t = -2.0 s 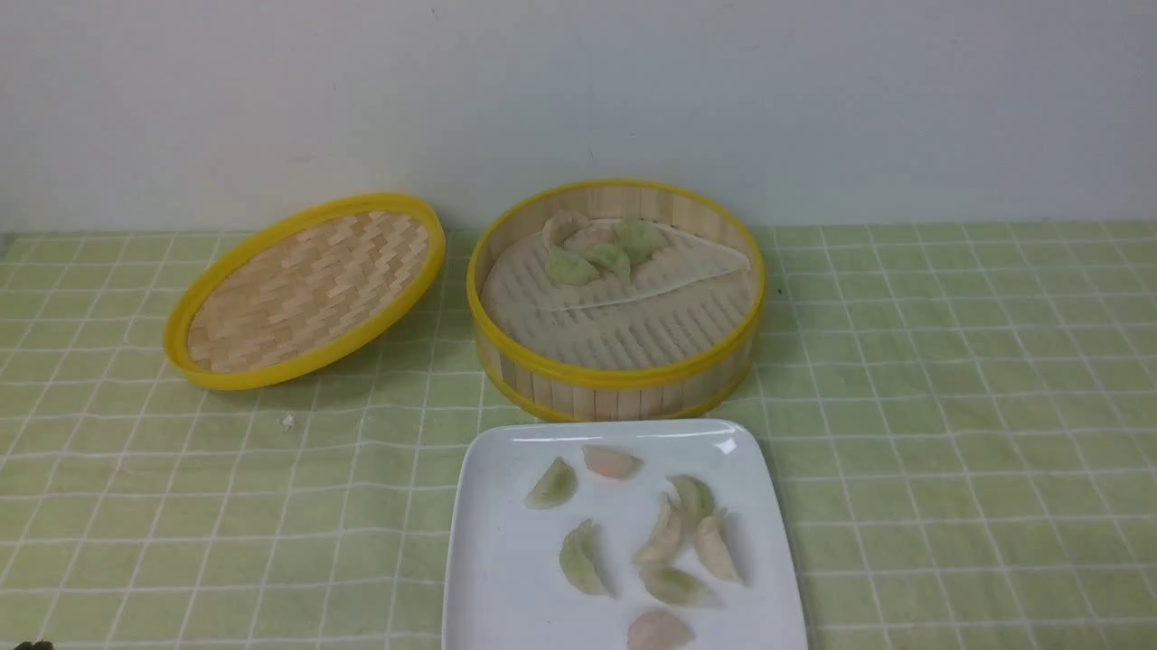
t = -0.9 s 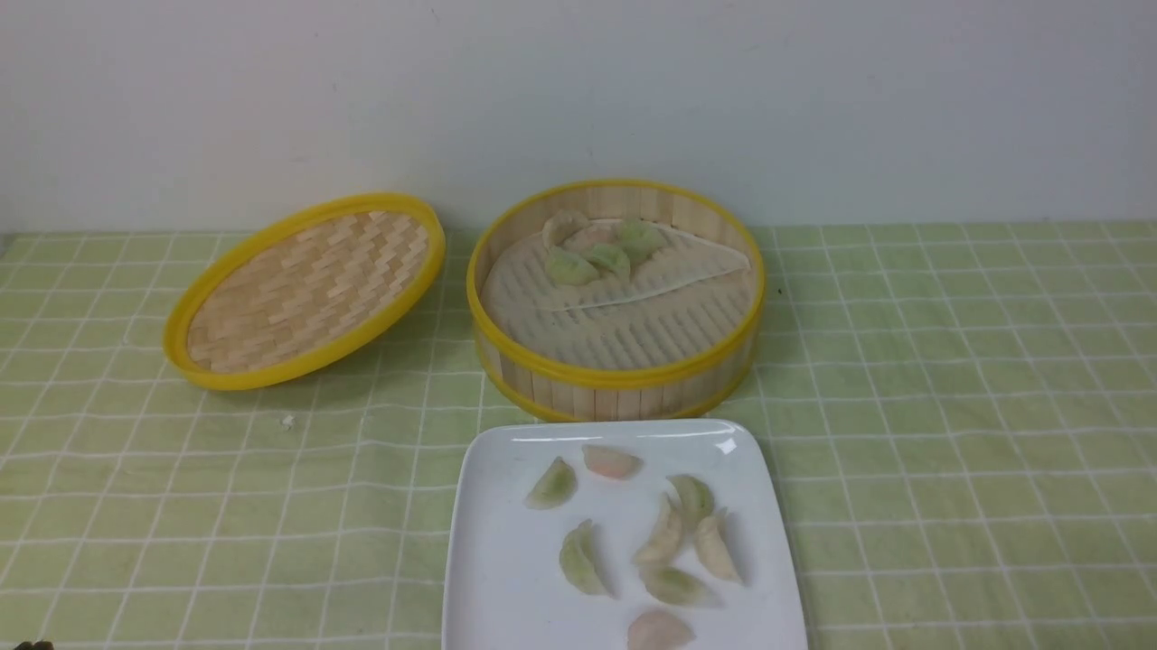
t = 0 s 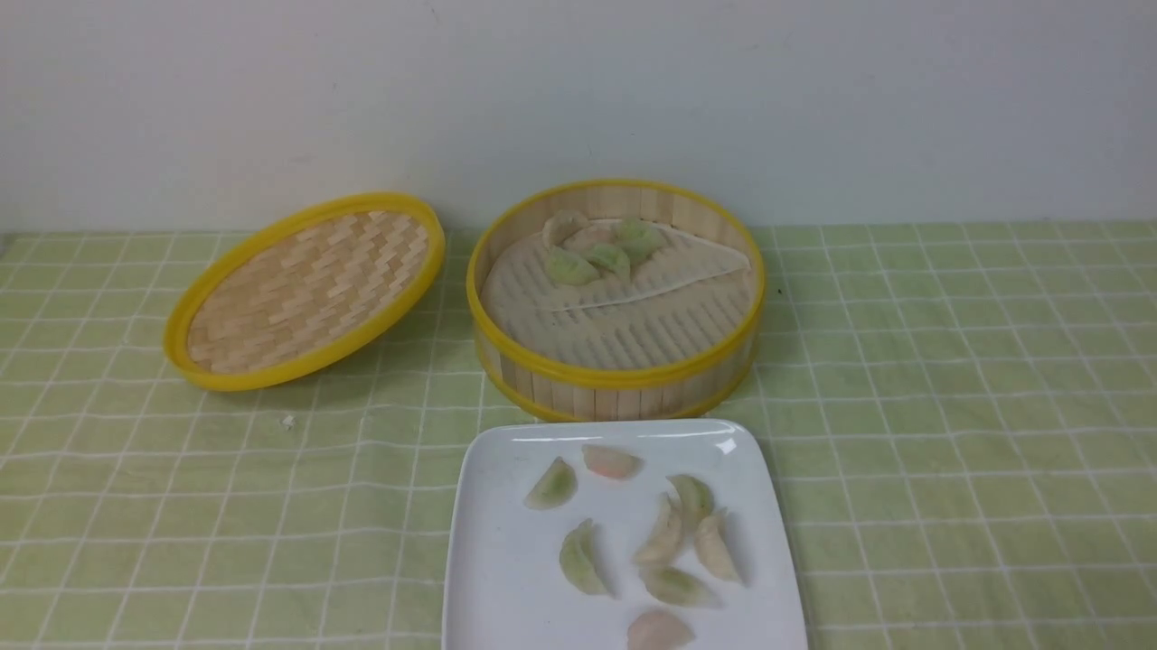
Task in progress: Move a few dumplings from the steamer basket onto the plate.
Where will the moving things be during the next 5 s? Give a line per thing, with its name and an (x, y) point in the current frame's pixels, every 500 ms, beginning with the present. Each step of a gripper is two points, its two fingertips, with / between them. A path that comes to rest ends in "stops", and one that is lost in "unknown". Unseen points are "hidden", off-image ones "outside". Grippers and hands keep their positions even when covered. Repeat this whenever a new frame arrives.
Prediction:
robot's left gripper: outside outside outside (261, 273)/(261, 273) (509, 206)/(511, 208) (556, 229)/(596, 260) (568, 247)/(601, 274) (562, 201)/(596, 230) (540, 154)/(584, 178) (485, 464)/(538, 483) (526, 562)/(575, 591)
robot's right gripper: outside outside outside (1142, 314)/(1142, 314) (1126, 331)/(1126, 331) stops

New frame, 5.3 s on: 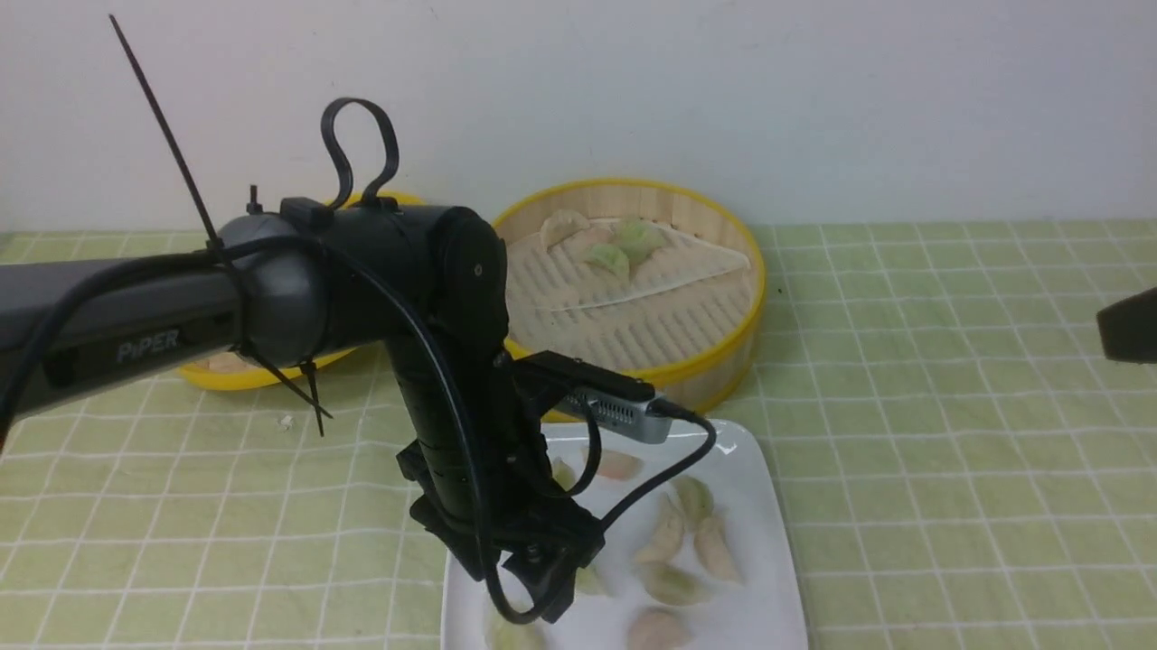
green dumpling: (609, 260) hidden hidden (609, 260) (609, 260) (609, 260) (617, 238) hidden hidden (738, 587) (743, 590)
robot's left gripper: (500, 572)/(559, 605) (497, 554)/(546, 583) (474, 378)/(474, 378) (256, 289)/(256, 289) outside outside outside outside outside outside outside
robot's right gripper: (1118, 332)/(1118, 332) (1111, 324)/(1111, 324) (916, 179)/(917, 179) (666, 217)/(681, 212) (617, 260)/(652, 243) (608, 287)/(636, 261) (632, 286)/(645, 273) (664, 229)/(682, 218) (735, 346)/(755, 334) (770, 646)/(787, 625) (751, 608)/(780, 580)

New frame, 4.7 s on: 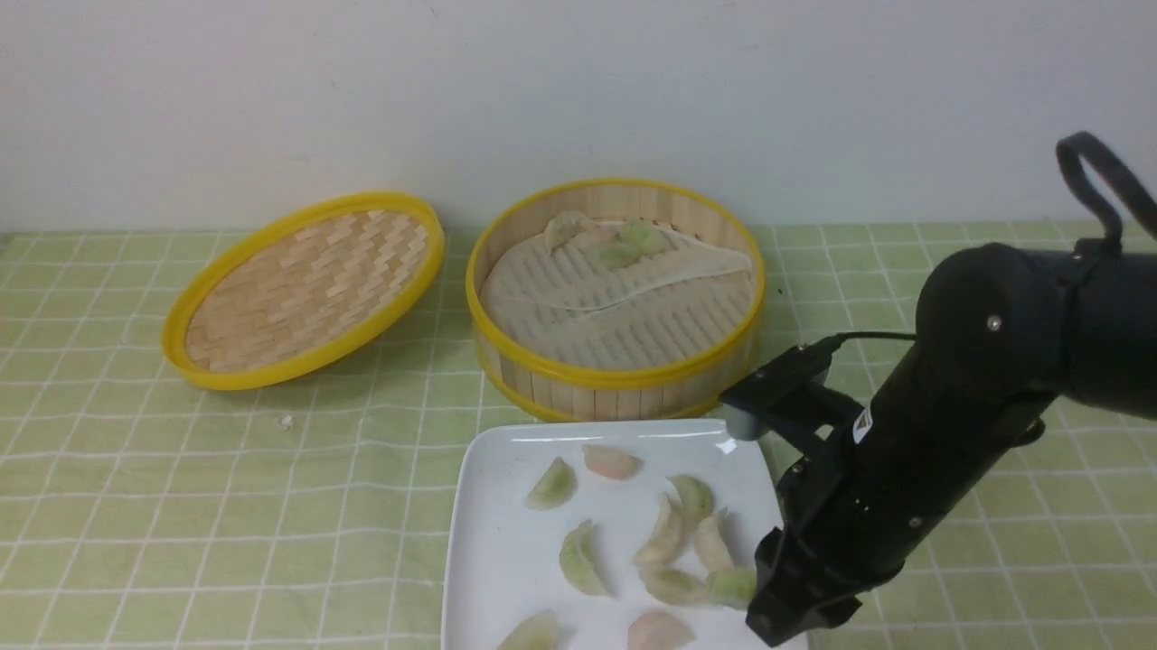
robot's left gripper: outside outside outside (23, 24)/(23, 24) (260, 81)/(260, 81) (73, 102)/(73, 102) outside outside (35, 580)/(35, 580) outside outside
robot's right gripper: (768, 626)/(787, 607) (750, 621)/(789, 584) (803, 473)/(828, 454) outside outside outside outside outside outside stops

